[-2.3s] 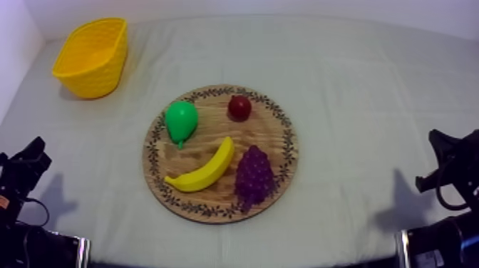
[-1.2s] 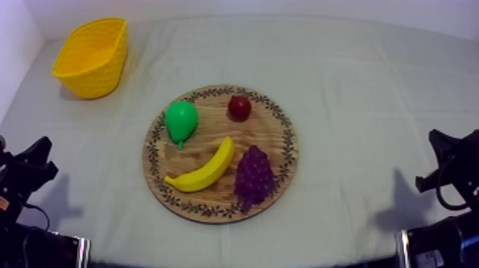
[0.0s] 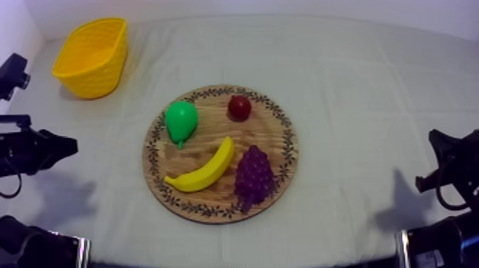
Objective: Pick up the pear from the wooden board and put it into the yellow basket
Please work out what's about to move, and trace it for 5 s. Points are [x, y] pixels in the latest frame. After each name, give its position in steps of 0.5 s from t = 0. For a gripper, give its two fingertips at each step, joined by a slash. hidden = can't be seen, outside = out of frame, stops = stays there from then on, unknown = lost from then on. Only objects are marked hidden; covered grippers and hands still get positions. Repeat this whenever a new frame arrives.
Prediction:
robot's left gripper: [73, 151]/[73, 151] [83, 133]/[83, 133] [108, 101]/[108, 101] [155, 80]/[155, 80] [160, 70]/[179, 71] [148, 76]/[186, 79] [144, 90]/[188, 94] [152, 105]/[198, 113] [158, 114]/[201, 123] [163, 118]/[202, 127] [169, 120]/[199, 128]

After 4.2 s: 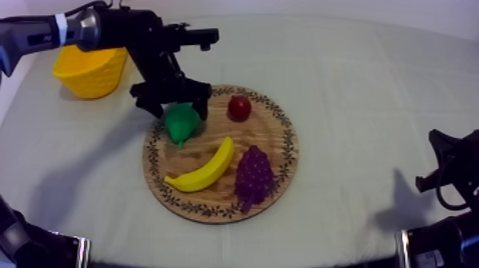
green pear: [182, 122] [180, 118] [179, 114] [177, 109] [162, 76] [146, 42] [121, 16] [85, 12] [71, 15] [78, 26] [86, 41]
robot's left gripper: [160, 116]/[202, 125] [165, 119]/[201, 127] [168, 120]/[198, 127] [164, 106]/[194, 112] [152, 70]/[184, 74] [133, 41]/[166, 41] [106, 23]/[137, 20] [62, 17]/[89, 12] [57, 21]/[83, 15] [68, 32]/[93, 27] [78, 48]/[102, 43]

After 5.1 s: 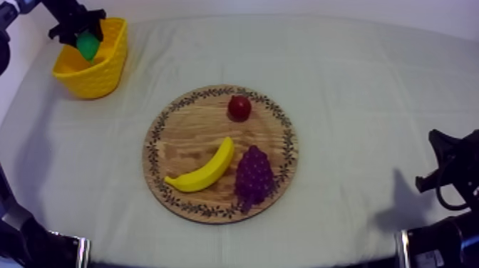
green pear: [88, 44] [93, 47] [99, 50] [103, 53] stops
robot's left gripper: [79, 51]/[103, 46] [76, 53]/[107, 45] [68, 55]/[102, 46] [55, 51]/[91, 41] [36, 55]/[73, 44] [26, 70]/[56, 62] [15, 88]/[38, 81] [14, 105]/[29, 100] [21, 119]/[28, 117] [29, 130]/[30, 130] [39, 142]/[39, 142]

